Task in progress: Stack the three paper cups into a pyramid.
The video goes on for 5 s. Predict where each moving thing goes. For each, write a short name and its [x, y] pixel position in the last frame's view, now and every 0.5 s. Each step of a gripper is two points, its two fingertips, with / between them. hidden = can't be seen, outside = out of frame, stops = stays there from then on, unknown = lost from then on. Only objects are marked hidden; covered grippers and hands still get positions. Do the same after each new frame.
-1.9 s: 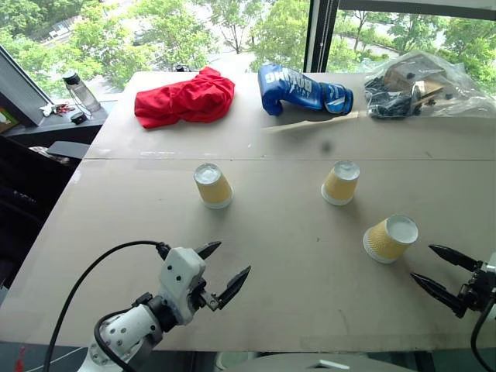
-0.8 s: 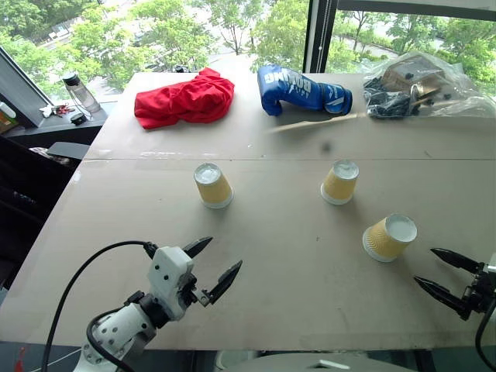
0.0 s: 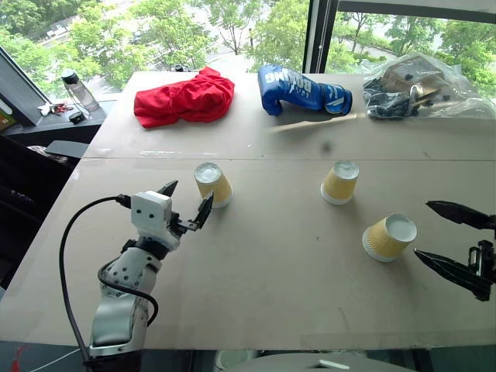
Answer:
yellow paper cup: [213, 186] [215, 185] [219, 184] [276, 179] [287, 197] [287, 199] [288, 199] [288, 199] [286, 199] [283, 199] [281, 199]
yellow paper cup: [389, 237] [389, 237] [389, 237] [389, 237] [389, 237] [389, 237] [389, 237] [389, 237] [386, 233] [350, 217] [328, 208]
left gripper: [178, 181]/[214, 191] [200, 172]/[234, 183] [205, 174]/[233, 178] [264, 166]/[291, 180] [280, 181]/[302, 199] [278, 166]/[297, 196] [259, 175]/[270, 215] [262, 194]/[263, 244] [263, 203]/[260, 256] [245, 201]/[249, 250] [235, 198]/[242, 245]
right gripper: [425, 203]/[413, 250] [423, 210]/[414, 259] [419, 205]/[411, 255] [425, 212]/[415, 260] [431, 211]/[419, 257] [426, 209]/[410, 251] [412, 215]/[392, 247] [408, 215]/[385, 244] [404, 213]/[382, 237] [368, 200]/[348, 220] [343, 190]/[321, 215]

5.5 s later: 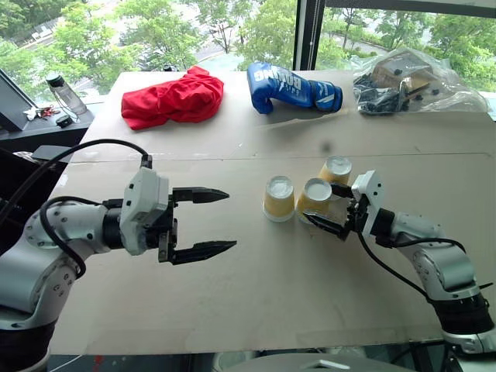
yellow paper cup: [332, 178] [332, 178] [332, 178] [332, 177] [331, 175] [330, 153] [305, 156] [298, 167] [296, 171] [298, 175] [305, 175]
left gripper: [229, 196]/[237, 243] [231, 190]/[238, 237] [237, 176]/[245, 223] [239, 161]/[251, 204] [239, 155]/[255, 193] [236, 161]/[251, 199] [232, 171]/[244, 210] [231, 176]/[242, 216] [229, 177]/[241, 217] [227, 182]/[240, 220] [215, 204]/[233, 234]
right gripper: [325, 183]/[302, 213] [350, 184]/[332, 212] [355, 162]/[334, 184] [343, 154]/[322, 175] [340, 153]/[320, 170] [341, 129]/[319, 149] [316, 126]/[291, 154] [305, 137]/[284, 167] [303, 140]/[283, 171] [309, 150]/[295, 183] [365, 194]/[351, 224]

